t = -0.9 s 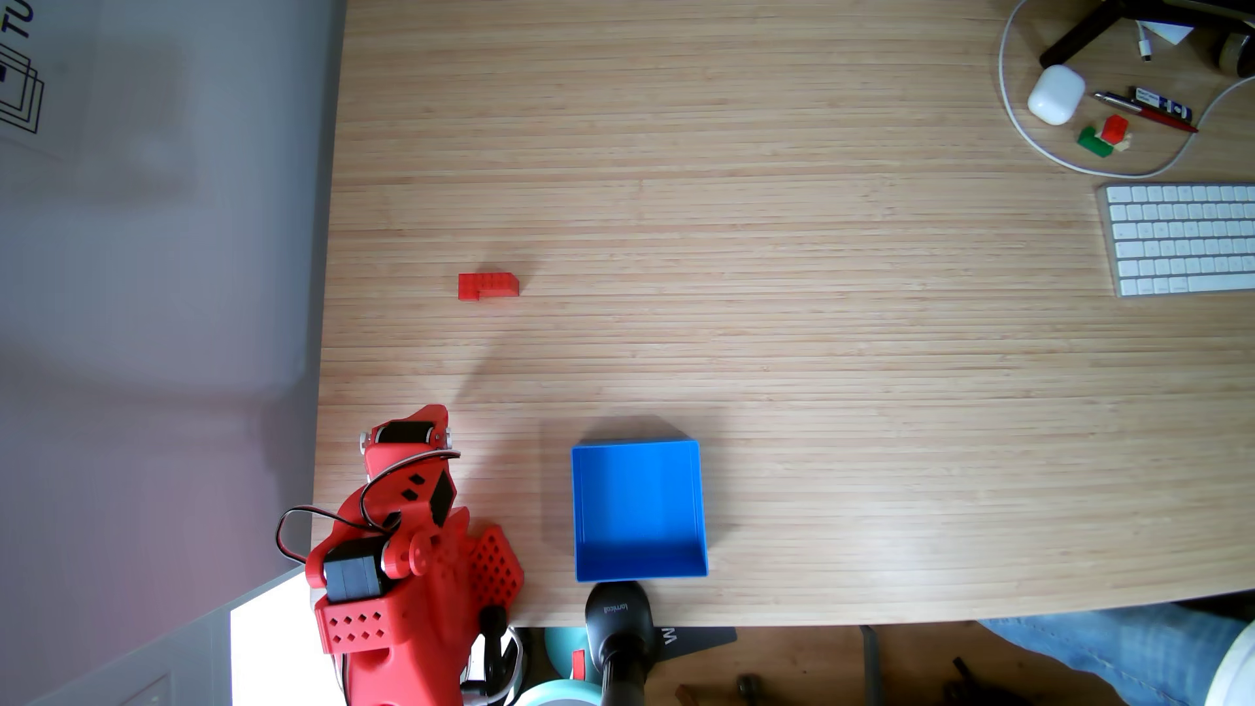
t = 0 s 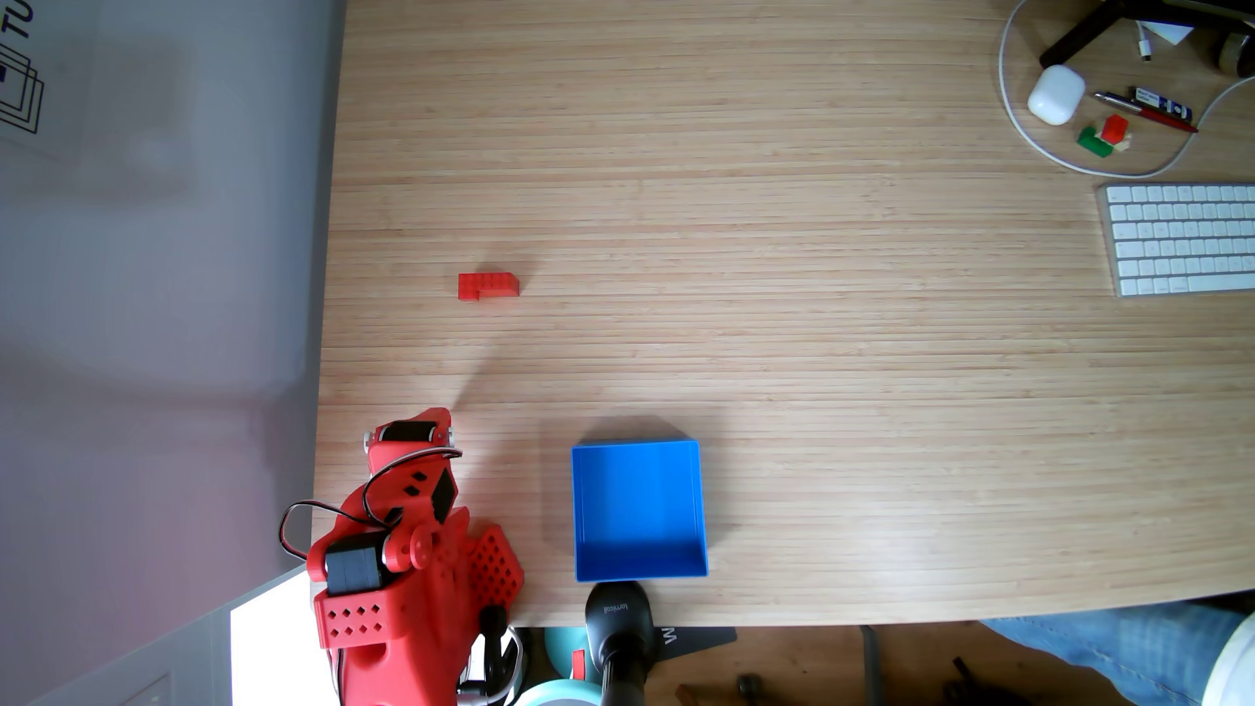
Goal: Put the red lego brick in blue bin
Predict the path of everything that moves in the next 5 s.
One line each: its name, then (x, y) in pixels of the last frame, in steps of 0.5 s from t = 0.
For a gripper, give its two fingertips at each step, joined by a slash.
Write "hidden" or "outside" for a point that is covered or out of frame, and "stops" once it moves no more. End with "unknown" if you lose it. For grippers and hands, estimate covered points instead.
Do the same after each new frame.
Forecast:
red lego brick: (488, 286) (488, 286) (488, 286) (488, 286) (488, 286) (488, 286) (490, 286) (492, 286) (520, 298) hidden hidden
red robot gripper: (439, 422)/(443, 412) (414, 394)/(418, 380) (424, 337)/(437, 306) (446, 322)/(457, 285) (467, 309)/(475, 268) (478, 305)/(486, 267) (484, 301)/(492, 270) (486, 296)/(494, 275) (512, 306)/(521, 284) (565, 369)/(577, 349) (614, 473)/(631, 460)

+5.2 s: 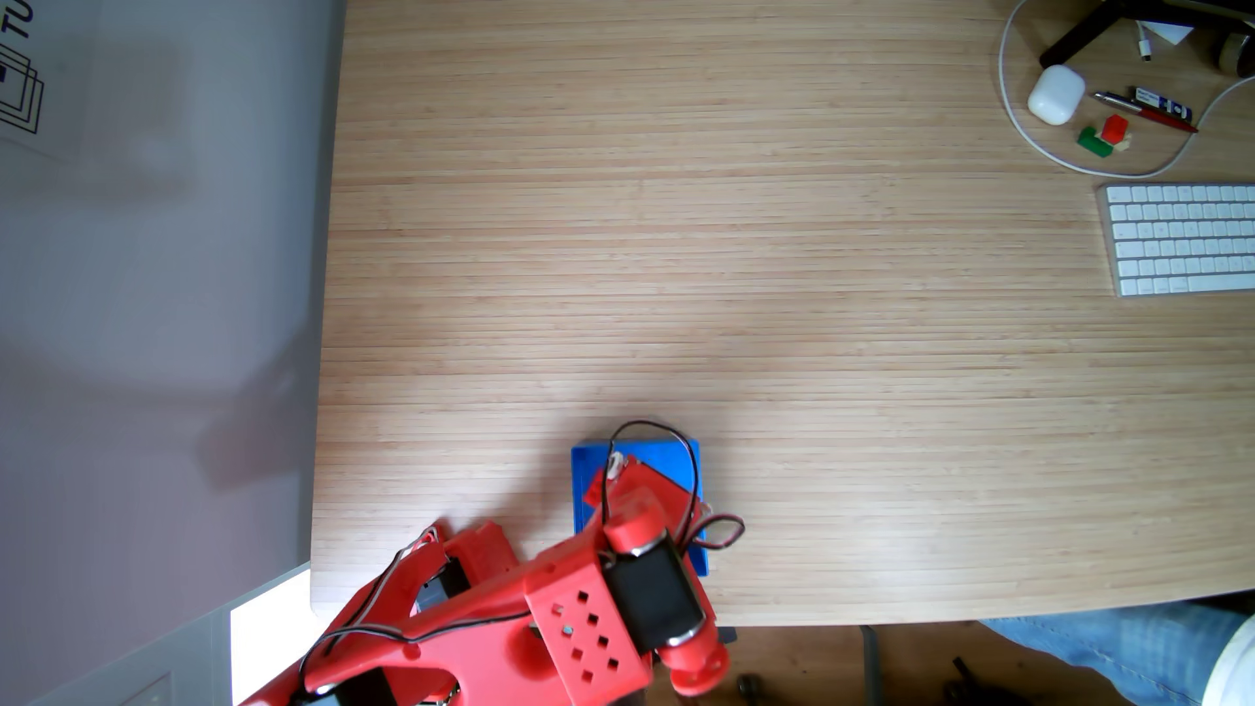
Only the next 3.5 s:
red robot gripper: (627, 516)/(647, 506) (643, 533)/(663, 526) (637, 522)/(656, 514) (632, 521)/(658, 509) (627, 522)/(663, 506) (622, 508)/(656, 491) (567, 441)/(596, 415) (512, 390)/(533, 359)

